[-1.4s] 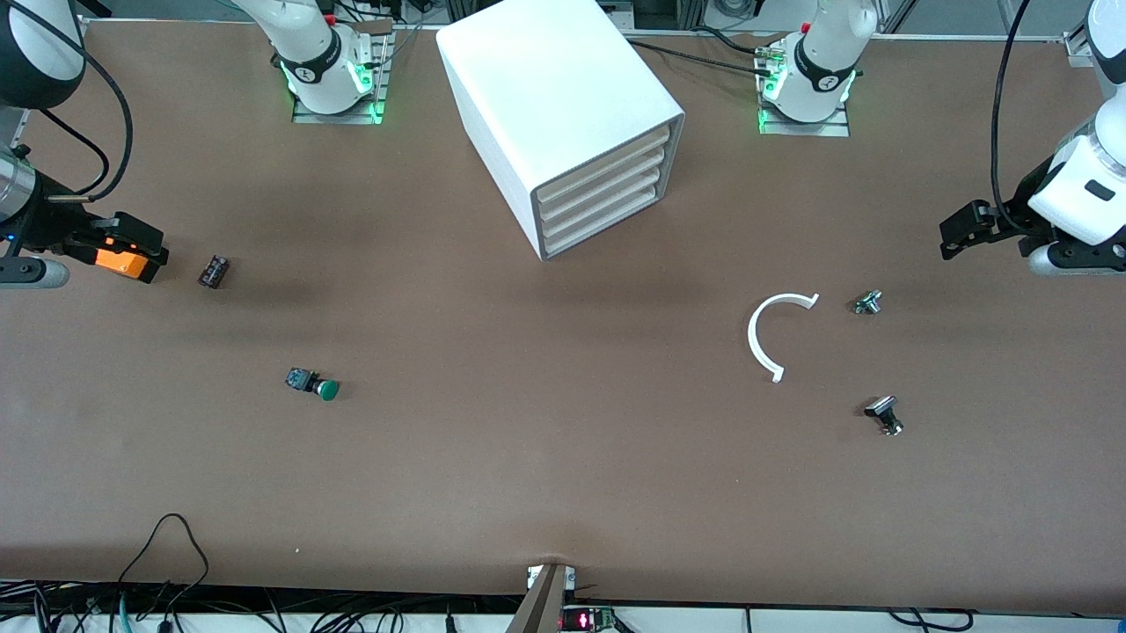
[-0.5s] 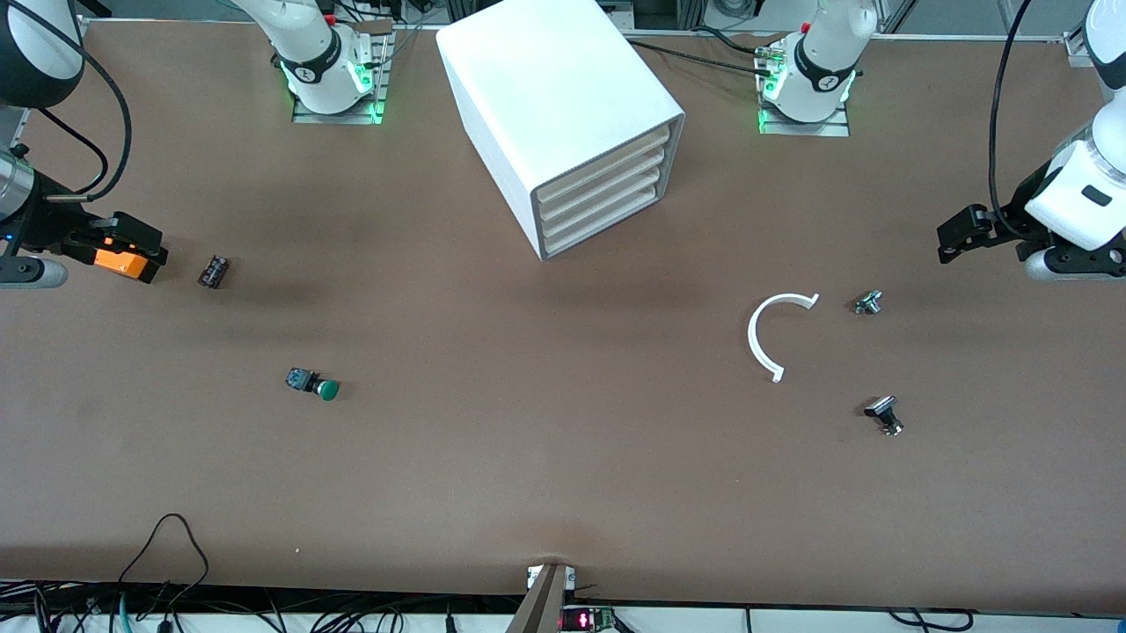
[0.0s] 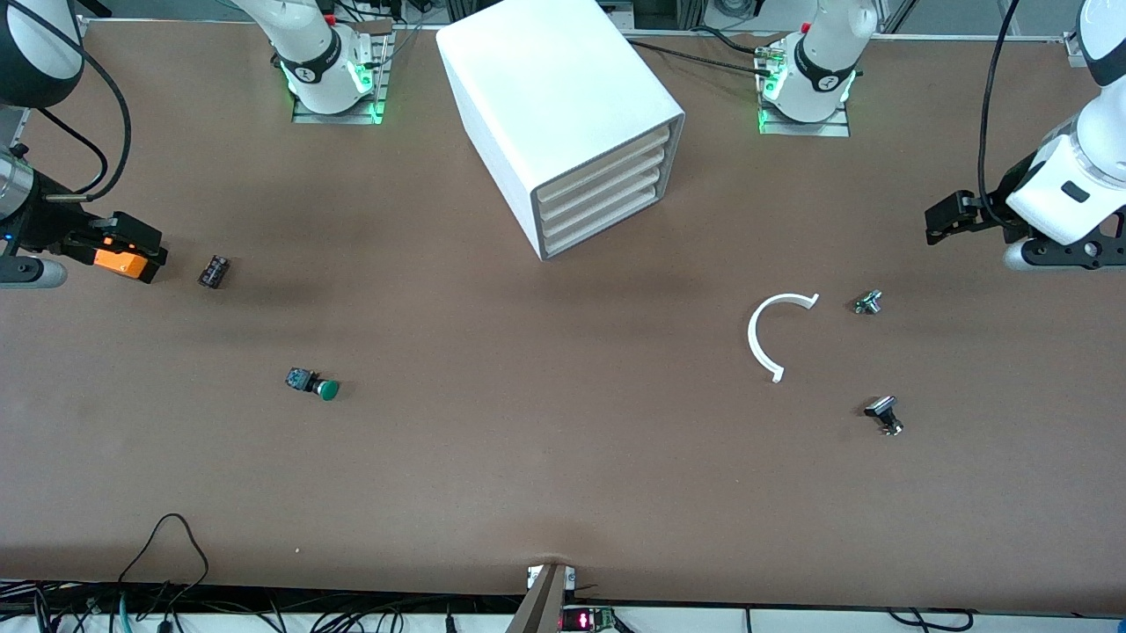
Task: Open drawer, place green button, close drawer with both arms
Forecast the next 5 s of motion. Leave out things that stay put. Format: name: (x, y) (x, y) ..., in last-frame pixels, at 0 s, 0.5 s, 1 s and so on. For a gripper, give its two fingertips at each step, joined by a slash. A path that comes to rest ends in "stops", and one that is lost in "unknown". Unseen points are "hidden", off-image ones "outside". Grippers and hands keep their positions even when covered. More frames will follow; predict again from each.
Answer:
white drawer: (568, 176) (568, 176) (568, 176) (568, 176) (568, 176) (568, 176) (568, 176) (573, 180) (591, 197) (619, 232) (627, 242)
robot's left gripper: (929, 237)/(1000, 237) (854, 265)/(913, 269) (741, 263)/(781, 264) (653, 226)/(682, 233) (633, 213)/(647, 229) (624, 200)/(634, 220) (617, 186)/(625, 202) (614, 188)/(616, 192) (625, 204)/(627, 208) (668, 266)/(670, 269) (680, 281)/(688, 293)
robot's right gripper: (95, 259)/(161, 260) (103, 263)/(167, 263) (116, 270)/(179, 270) (174, 338)/(233, 326) (218, 361)/(269, 344) (261, 385)/(300, 352) (285, 399)/(311, 357) (294, 401)/(316, 359) (288, 399)/(309, 357) (294, 389)/(303, 370) (287, 410)/(298, 390)

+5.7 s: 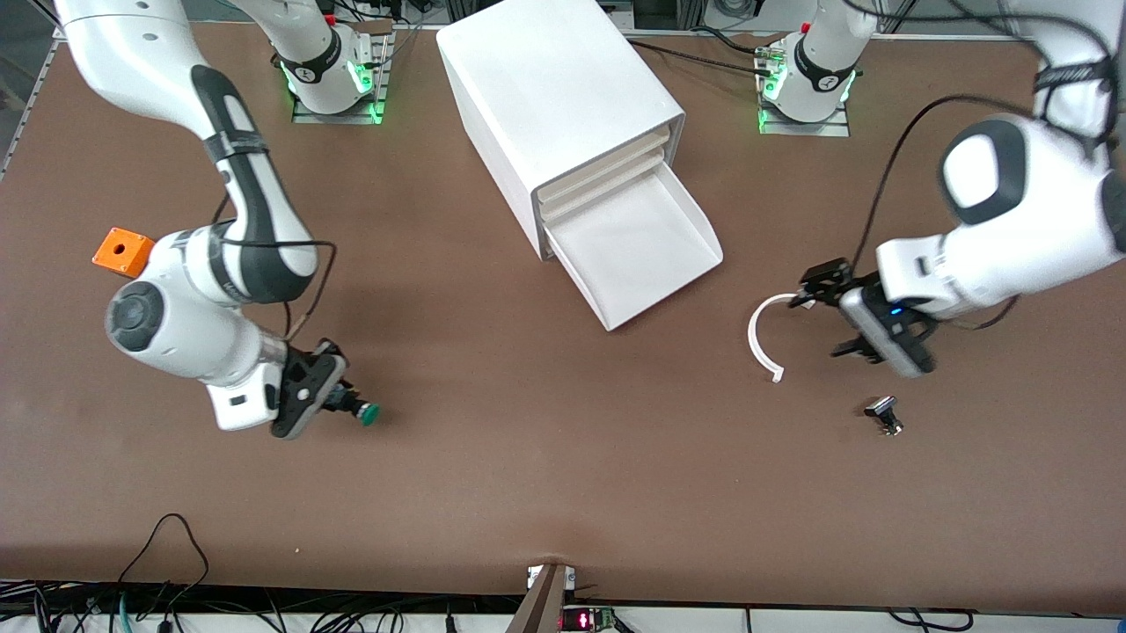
green push button: (355, 406) (463, 372) (568, 304) (619, 252) (630, 252) (634, 260) stops
robot's left gripper: (797, 304)/(838, 349) (884, 241)/(942, 279) (925, 207)/(998, 219) (936, 222)/(1007, 229) (937, 224)/(1008, 230) (938, 225)/(1009, 232) (937, 225)/(1009, 232) (937, 225)/(1009, 232) (937, 225)/(1008, 232) (932, 226)/(1003, 233) (928, 244)/(999, 252)
robot's right gripper: (335, 405)/(349, 385) (435, 373)/(449, 353) (535, 311)/(543, 290) (605, 261)/(608, 240) (601, 272)/(602, 252) (619, 273)/(618, 255) (622, 282)/(622, 249) (621, 297)/(626, 253) (569, 319)/(600, 275) (480, 333)/(534, 311) (358, 332)/(416, 334)

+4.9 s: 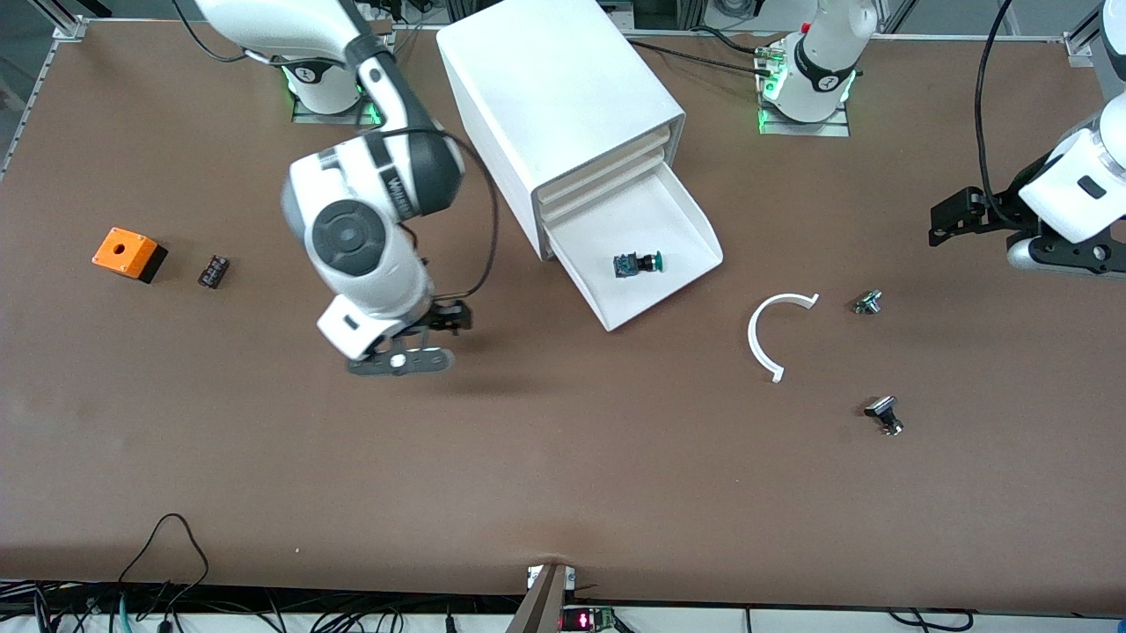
green push button: (639, 264) (639, 264) (639, 264) (639, 264) (639, 264) (629, 254) (601, 217) hidden hidden hidden hidden
white drawer: (628, 244) (628, 244) (628, 244) (628, 244) (628, 244) (617, 233) (589, 197) (571, 178) stops
robot's left gripper: (932, 240)/(1003, 248) (896, 274)/(964, 285) (843, 308)/(903, 310) (747, 333)/(796, 322) (686, 326)/(728, 305) (652, 296)/(692, 275) (619, 254)/(659, 236) (597, 216)/(637, 201) (638, 268)/(679, 250) (741, 286)/(793, 284) (867, 225)/(931, 229)
robot's right gripper: (389, 332)/(447, 330) (198, 333)/(256, 346) (150, 303)/(208, 315) (147, 294)/(206, 304) (143, 296)/(202, 306) (106, 295)/(169, 302) (97, 280)/(162, 285) (92, 273)/(159, 278) (86, 266)/(152, 272) (91, 264)/(156, 269) (95, 261)/(160, 265)

